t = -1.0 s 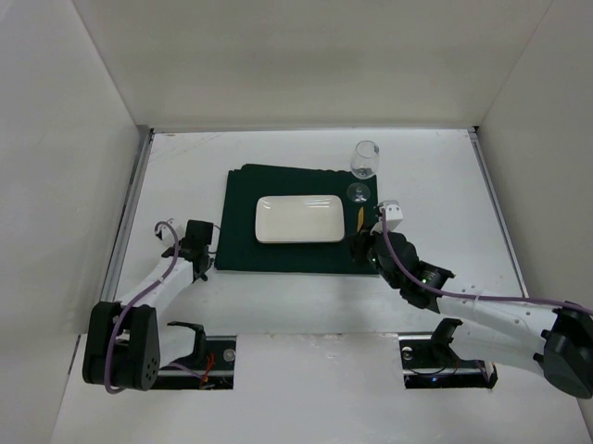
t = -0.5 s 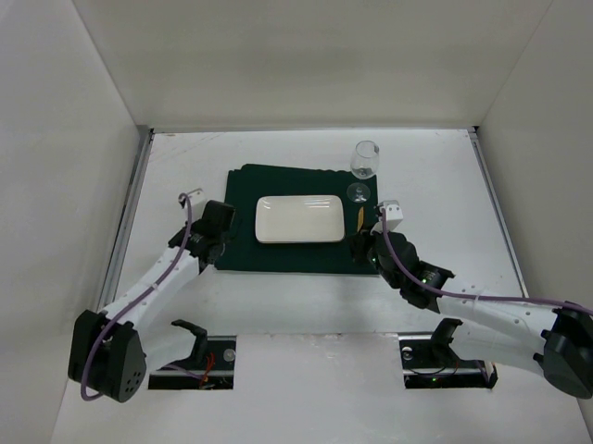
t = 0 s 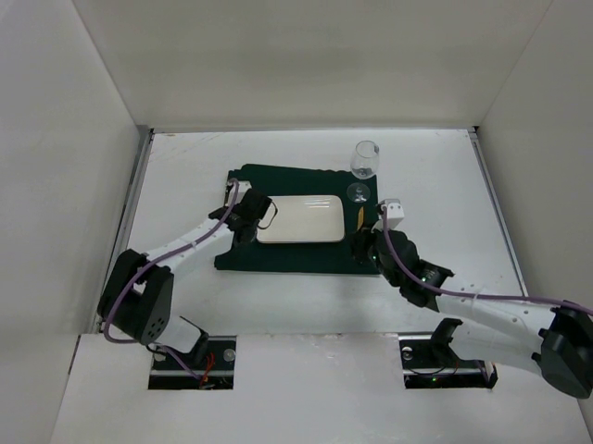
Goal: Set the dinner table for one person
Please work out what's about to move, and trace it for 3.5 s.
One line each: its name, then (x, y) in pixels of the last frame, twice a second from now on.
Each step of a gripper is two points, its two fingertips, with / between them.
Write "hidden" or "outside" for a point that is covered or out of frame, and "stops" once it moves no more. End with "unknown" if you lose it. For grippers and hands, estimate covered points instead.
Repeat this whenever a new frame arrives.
robot's left gripper: (232, 237)/(236, 236) (238, 233)/(242, 233) (236, 241)/(240, 241) (230, 240)/(242, 241) (225, 222)/(234, 220) (198, 240)/(205, 234) (190, 263)/(202, 250) (188, 262)/(200, 247)
robot's right gripper: (347, 234)/(349, 234) (346, 232)/(352, 231) (346, 232)/(353, 232) (341, 233)/(356, 232) (354, 231)/(355, 231) (386, 221)/(393, 223) (397, 220)/(411, 228) (396, 220)/(410, 228)

